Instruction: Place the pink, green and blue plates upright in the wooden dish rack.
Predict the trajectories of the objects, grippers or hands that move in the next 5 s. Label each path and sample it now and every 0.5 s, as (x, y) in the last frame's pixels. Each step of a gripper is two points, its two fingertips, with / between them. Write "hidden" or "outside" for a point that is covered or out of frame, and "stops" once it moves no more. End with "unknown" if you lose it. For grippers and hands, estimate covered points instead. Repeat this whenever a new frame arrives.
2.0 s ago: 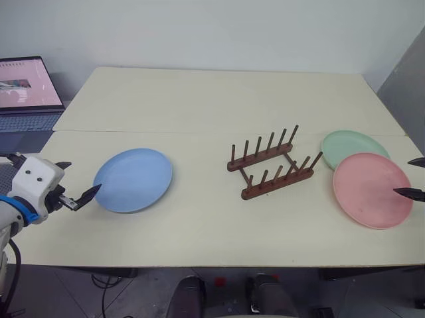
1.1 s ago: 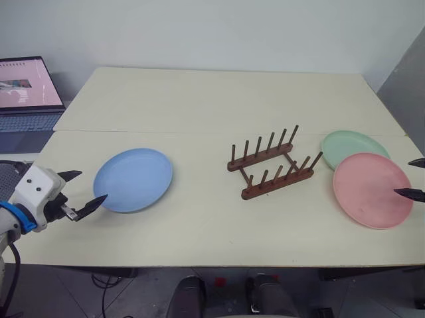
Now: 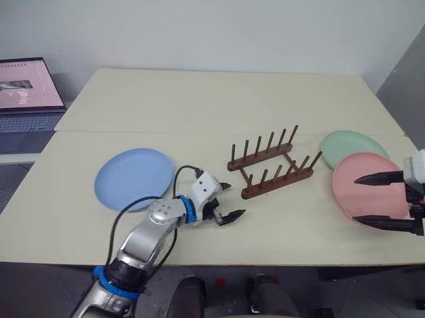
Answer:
wooden dish rack: (272, 166) (272, 166) (277, 170) (284, 176) (286, 178) (286, 178) (286, 172) (285, 164) stops
left gripper: (232, 185)/(246, 210) (248, 185)/(260, 203) (252, 194)/(258, 203) (253, 195)/(258, 205) (247, 198)/(249, 211) (243, 204)/(245, 213) (254, 195)/(256, 199) (251, 185)/(253, 188) (244, 190)/(246, 203) (238, 195)/(239, 224) (242, 193)/(239, 226)
right gripper: (354, 182)/(352, 218) (349, 184)/(346, 220) (348, 195)/(345, 232) (348, 203)/(343, 240) (343, 206)/(337, 240) (327, 206)/(322, 225) (311, 199)/(308, 202) (306, 188)/(302, 191) (318, 185)/(307, 196) (343, 184)/(324, 205) (355, 190)/(347, 201)

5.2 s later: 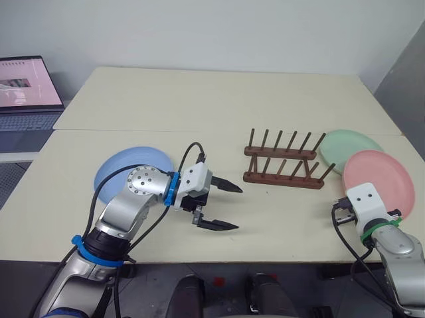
pink plate: (379, 186) (373, 126) (354, 94) (343, 119) (341, 121) (336, 131) (331, 141) stops
green plate: (355, 156) (355, 156) (355, 156) (355, 156) (355, 156) (355, 156) (355, 156) (355, 156) (361, 143) (387, 79) (413, 15)
left gripper: (243, 192)/(239, 227) (242, 179)/(240, 214) (245, 166)/(245, 201) (249, 161)/(251, 197) (251, 158)/(254, 195) (253, 153)/(257, 191) (255, 148)/(260, 187) (267, 157)/(270, 198) (276, 161)/(277, 204) (263, 154)/(267, 195) (250, 146)/(256, 185)
right gripper: (359, 192)/(357, 200) (362, 139)/(360, 144) (354, 106)/(352, 109) (352, 119)/(350, 121) (357, 117)/(353, 120) (376, 126)/(361, 135) (394, 134)/(370, 149) (372, 161)/(355, 182) (351, 158)/(344, 171) (374, 101)/(369, 109) (396, 43)/(394, 46)

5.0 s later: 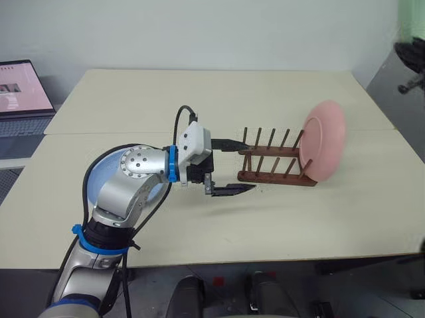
green plate: (413, 15) (316, 63) (301, 119) (298, 130) (297, 135) (297, 140) stops
blue plate: (133, 180) (133, 180) (133, 180) (133, 180) (133, 180) (133, 180) (138, 177) (144, 174) (164, 149) (190, 122) (195, 115)
left gripper: (250, 146)/(256, 185) (239, 149)/(245, 186) (240, 150)/(246, 187) (227, 149)/(236, 182) (155, 149)/(175, 164) (82, 150)/(115, 146) (93, 171)/(112, 168) (113, 180)/(118, 185) (132, 154)/(135, 162) (157, 128)/(160, 136) (162, 121)/(162, 132)
right gripper: (396, 43)/(394, 46) (312, 72)/(310, 75) (300, 126)/(298, 128) (296, 131)/(294, 136) (284, 129)/(278, 150) (271, 127)/(263, 164) (265, 130)/(261, 170) (262, 134)/(262, 175) (239, 135)/(241, 164) (206, 136)/(211, 145) (200, 144)/(202, 146)

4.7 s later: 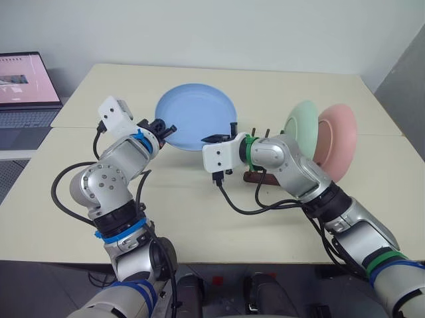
blue plate: (196, 117) (194, 114) (207, 63) (239, 80) (258, 103) (267, 109) (269, 107) (255, 116) (257, 115) (262, 109) (266, 111)
left gripper: (163, 123)/(165, 131) (162, 120)/(160, 133) (157, 122)/(174, 143) (191, 132)/(201, 165) (204, 131)/(211, 168) (206, 132)/(212, 168) (206, 131)/(213, 168) (206, 133)/(213, 168) (207, 133)/(214, 168) stops
right gripper: (201, 140)/(204, 142) (199, 147)/(201, 148) (211, 93)/(202, 99) (239, 89)/(233, 92) (257, 99)/(253, 100) (267, 100)/(263, 101) (269, 97)/(265, 99) (258, 106)/(254, 107) (263, 103)/(259, 104) (272, 94)/(268, 96) (276, 98)/(272, 99)

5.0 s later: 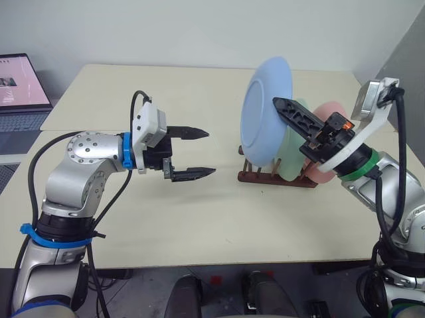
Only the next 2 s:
blue plate: (266, 111) (267, 118) (265, 126) (263, 133) (262, 138)
left gripper: (209, 134)/(216, 170) (213, 135)/(220, 171) (210, 136)/(217, 171) (208, 137)/(214, 171) (197, 143)/(203, 177)
right gripper: (276, 98)/(272, 99) (272, 107)/(268, 108) (293, 107)/(281, 118) (314, 108)/(294, 129) (342, 122)/(321, 154)

